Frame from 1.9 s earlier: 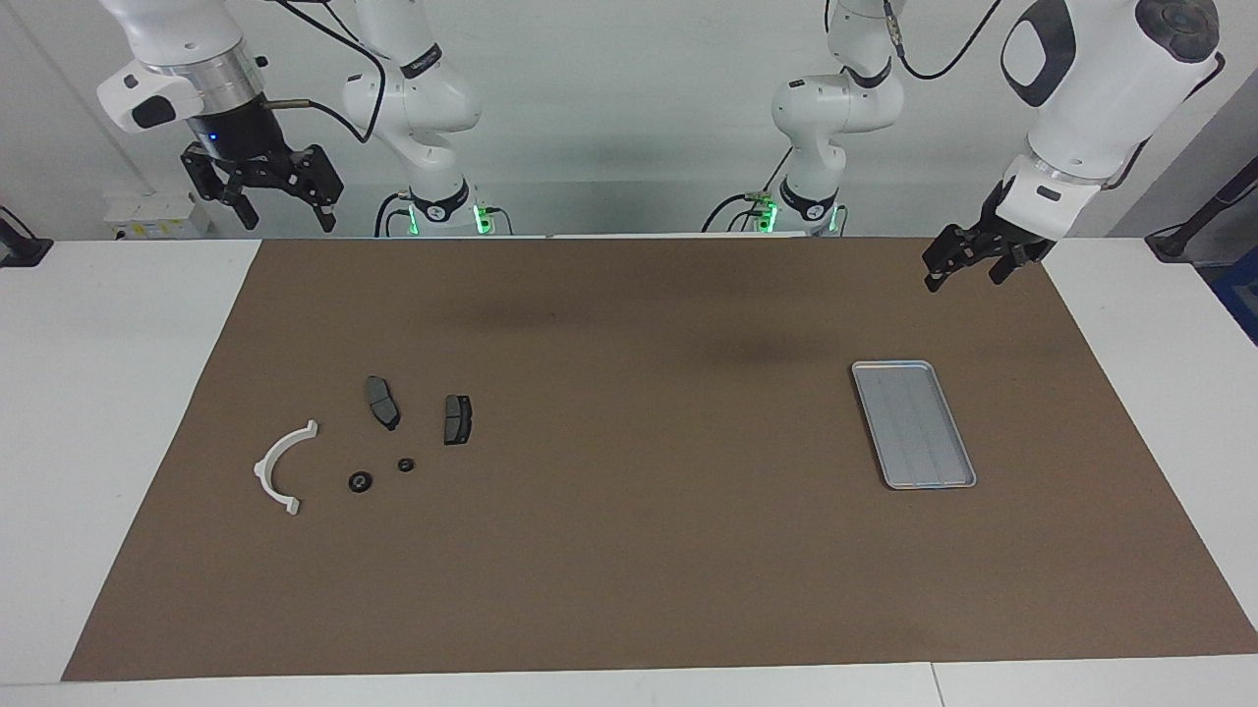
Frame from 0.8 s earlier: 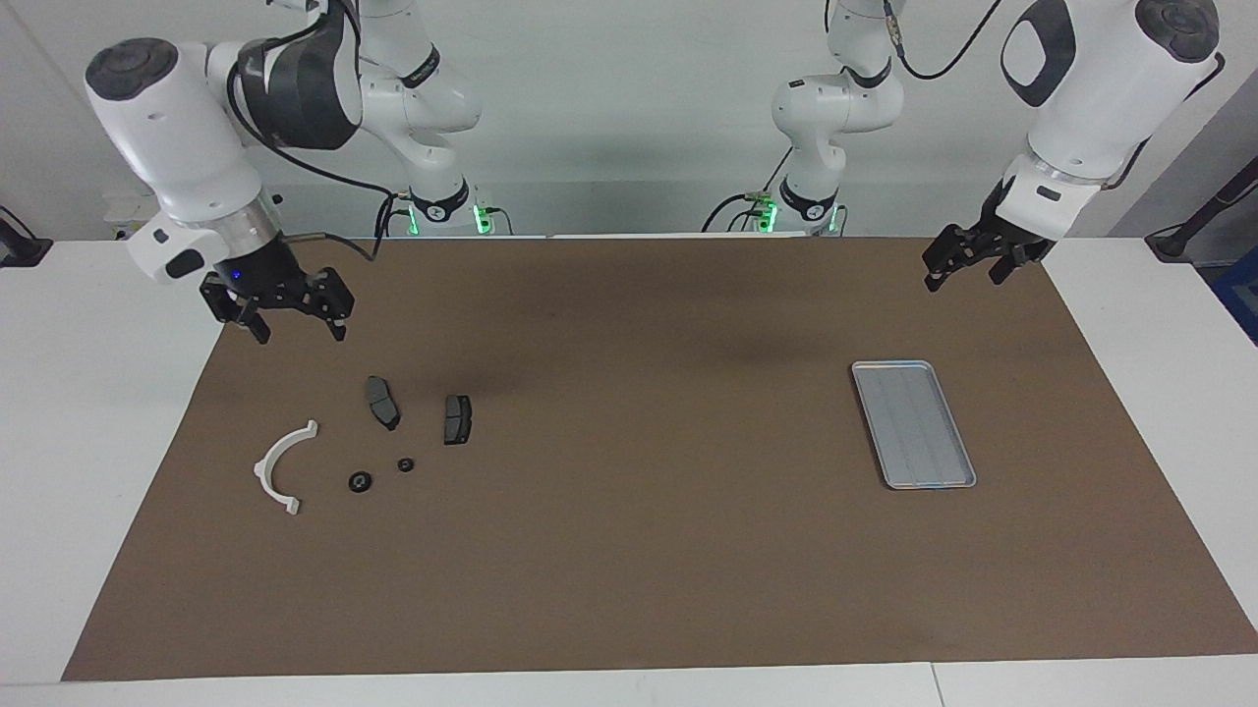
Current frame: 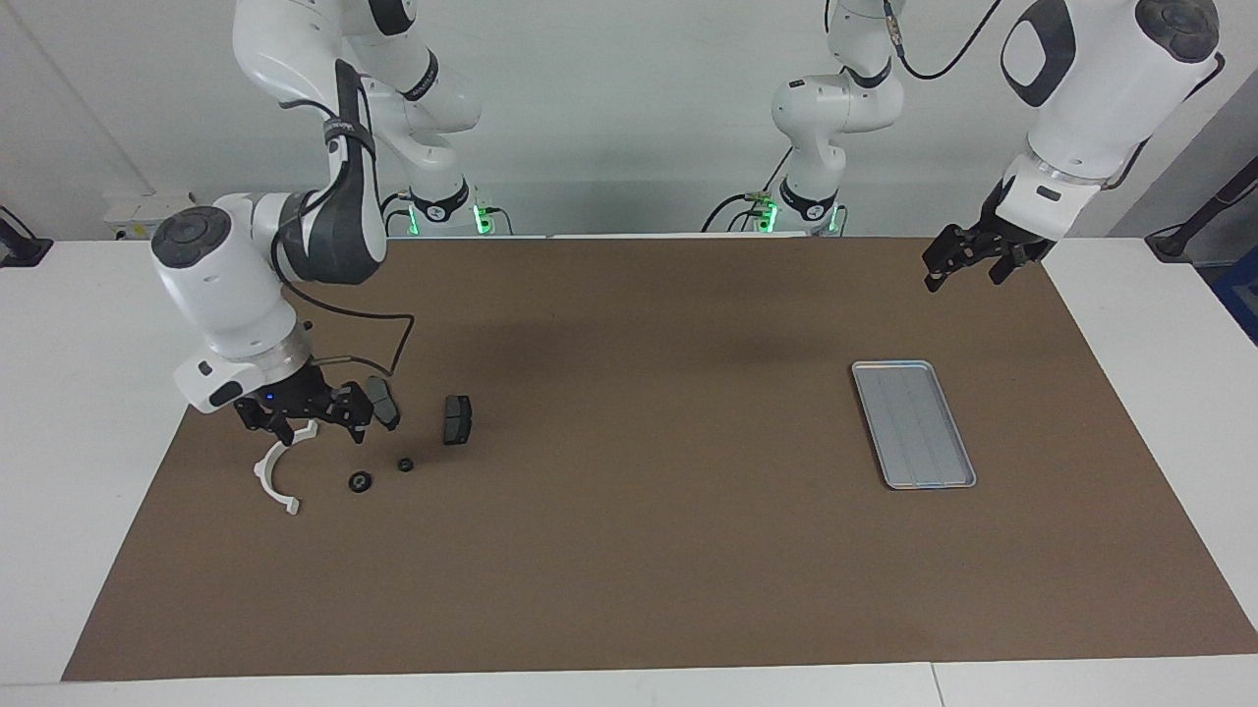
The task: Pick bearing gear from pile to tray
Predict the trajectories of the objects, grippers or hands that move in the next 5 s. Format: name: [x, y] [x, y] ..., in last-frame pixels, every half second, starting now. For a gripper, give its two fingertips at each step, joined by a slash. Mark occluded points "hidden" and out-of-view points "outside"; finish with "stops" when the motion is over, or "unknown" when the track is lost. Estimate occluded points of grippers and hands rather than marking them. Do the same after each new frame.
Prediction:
large black bearing gear: [360, 481] [360, 481] [360, 481] [360, 481] [360, 481] [360, 481] [358, 481] [482, 411] [575, 375] [620, 376] [629, 389]
robot's right gripper: [295, 450]/[359, 448] [307, 465]/[367, 463] [316, 465]/[375, 463] [315, 468]/[373, 466] [321, 478]/[378, 475] [334, 481]/[380, 479] [340, 473]/[362, 472] [462, 405]/[485, 408] [596, 362]/[617, 367] [611, 380]/[630, 385] [624, 393]/[641, 397]

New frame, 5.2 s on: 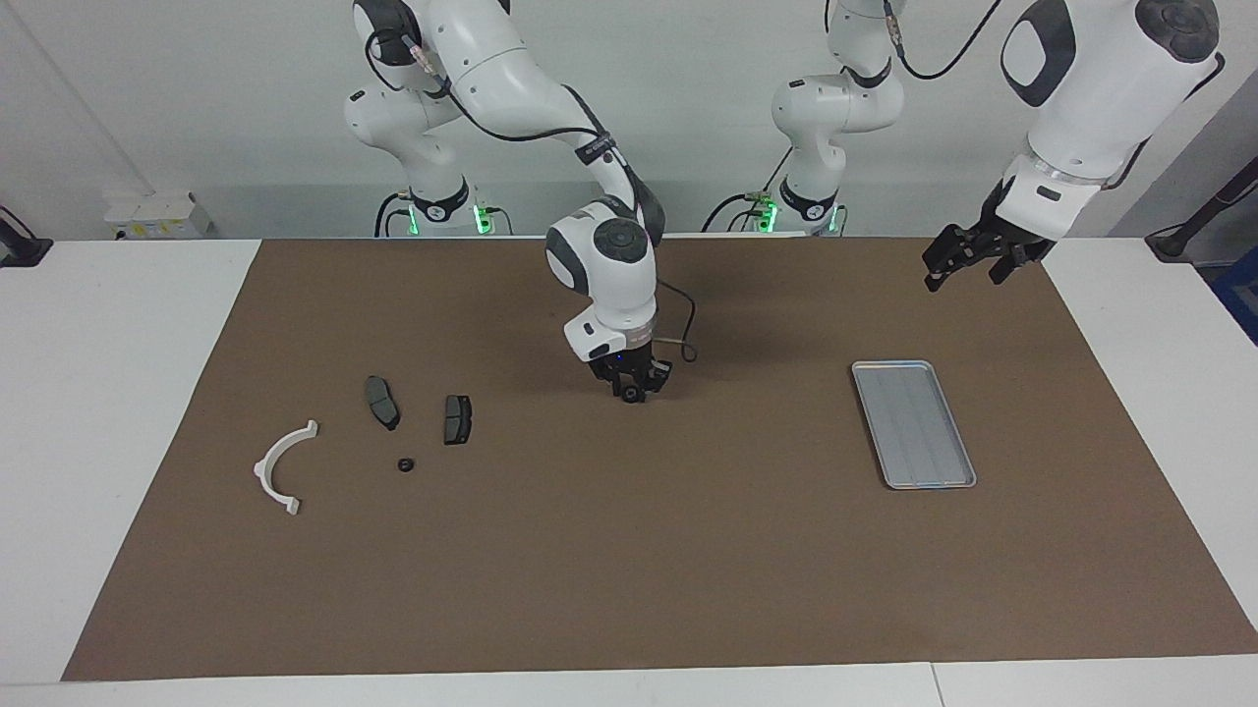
robot's left gripper: [935, 286]/[995, 278] [935, 286]/[995, 278] [934, 291]/[992, 280] [844, 324]/[896, 308] [732, 363]/[781, 343] [637, 414]/[681, 391] [616, 407]/[660, 385] [610, 400]/[653, 379] [609, 401]/[652, 380] [604, 402]/[647, 380] [613, 404]/[644, 387]
robot's right gripper: [619, 395]/[641, 400] [580, 387]/[632, 399] [418, 423]/[478, 420] [369, 442]/[428, 435] [366, 451]/[424, 443] [370, 465]/[428, 457] [374, 468]/[425, 461] [396, 469]/[411, 467] [380, 454]/[396, 452] [387, 447]/[403, 445] [389, 447]/[405, 445]

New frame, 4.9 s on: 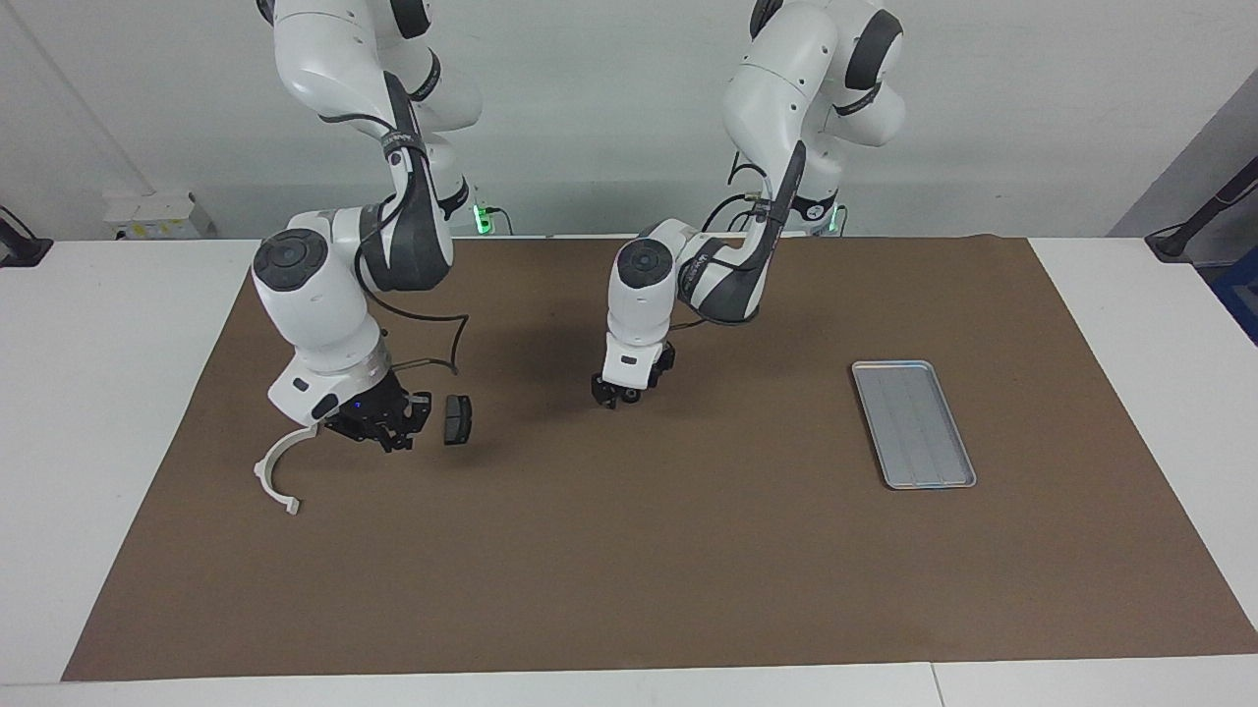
large black bearing gear: [631, 393] [631, 393] [667, 407] [734, 397] [844, 376] [887, 377] [888, 382] stops
small black bearing gear: [397, 444] [397, 444] [399, 444] [478, 422] [607, 384] [628, 384] [630, 392] stops
robot's left gripper: [612, 405]/[646, 386] [621, 401]/[637, 392] [656, 414]/[671, 403] [748, 401]/[764, 391] [845, 383]/[863, 376] [903, 391]/[920, 387] [889, 390]/[906, 385] [884, 392]/[900, 388] stops
robot's right gripper: [389, 447]/[405, 445] [388, 447]/[404, 445] [388, 447]/[404, 445] [499, 423]/[514, 423] [610, 384]/[624, 385] [629, 392]/[642, 394] [627, 398]/[640, 400] [604, 400]/[647, 406] [522, 399]/[573, 400] [316, 372]/[391, 356] [259, 284]/[333, 277]

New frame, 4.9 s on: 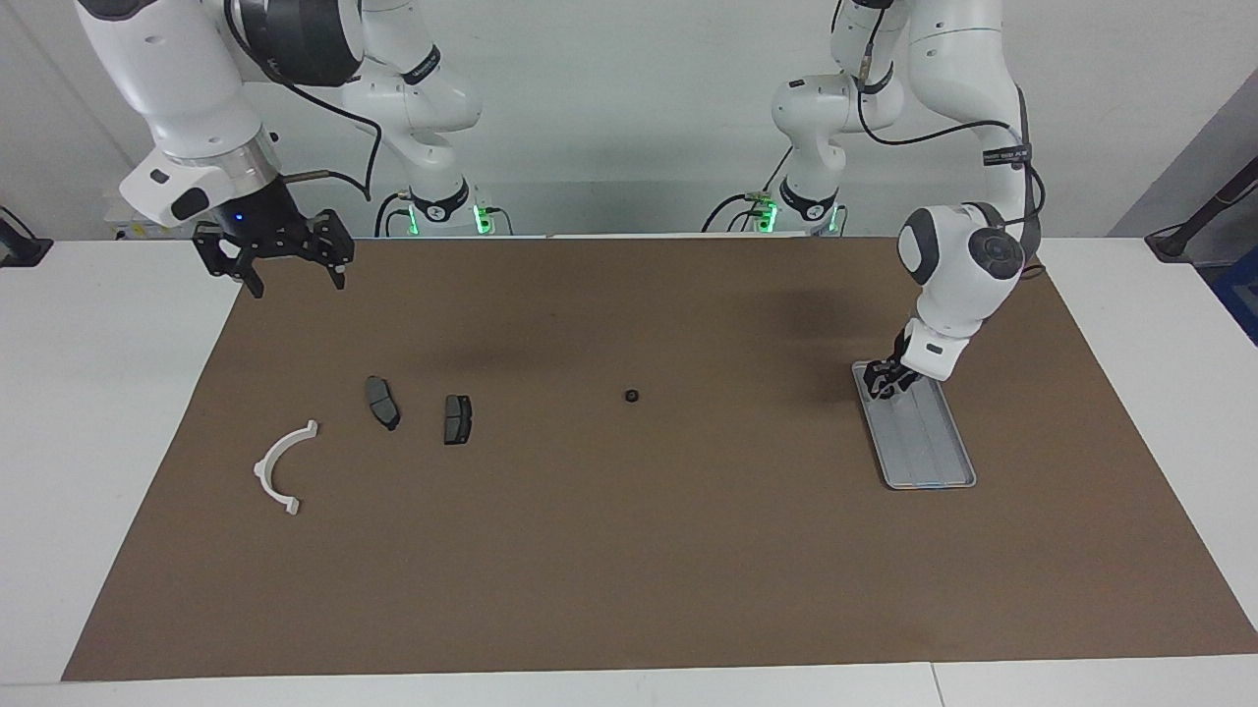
small black bearing gear: [631, 395] [631, 395] [631, 395] [631, 395] [631, 395] [631, 395] [628, 395] [640, 396] [725, 380] [829, 373] [904, 378]
robot's left gripper: [874, 395]/[902, 387] [865, 404]/[889, 394] [738, 401]/[766, 386] [608, 398]/[637, 383] [612, 405]/[639, 390] [617, 404]/[644, 389] [617, 406]/[639, 394] [631, 402]/[641, 396] [729, 380]/[741, 374] [872, 381]/[884, 375] [913, 384]/[924, 380]
robot's right gripper: [263, 293]/[338, 286] [254, 255]/[328, 251] [261, 256]/[334, 254] [267, 260]/[338, 258] stops

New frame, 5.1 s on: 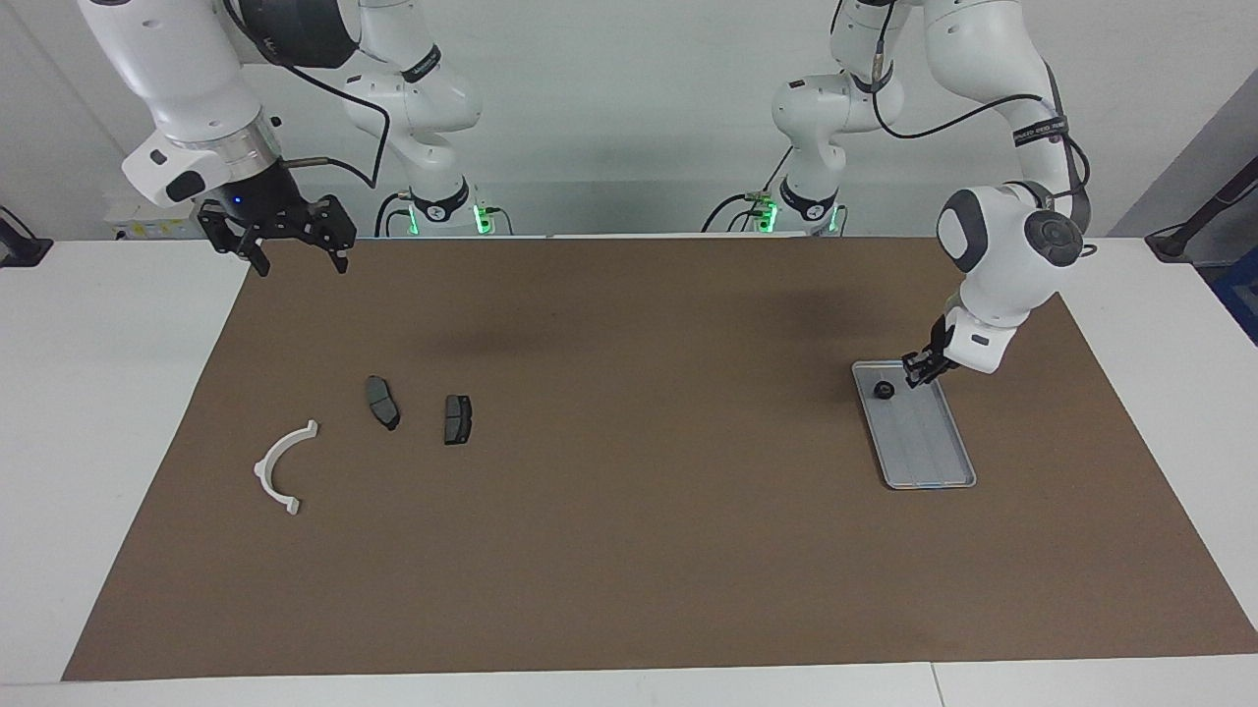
robot's left gripper: [913, 383]/[925, 380] [908, 383]/[919, 379] [915, 386]/[925, 382] [910, 390]/[921, 387] [908, 391]/[922, 387] [919, 387]/[947, 378] [957, 346]/[995, 335] [981, 303]/[1035, 290] [977, 306]/[1033, 294] [963, 308]/[1020, 297] [965, 294]/[1022, 283]

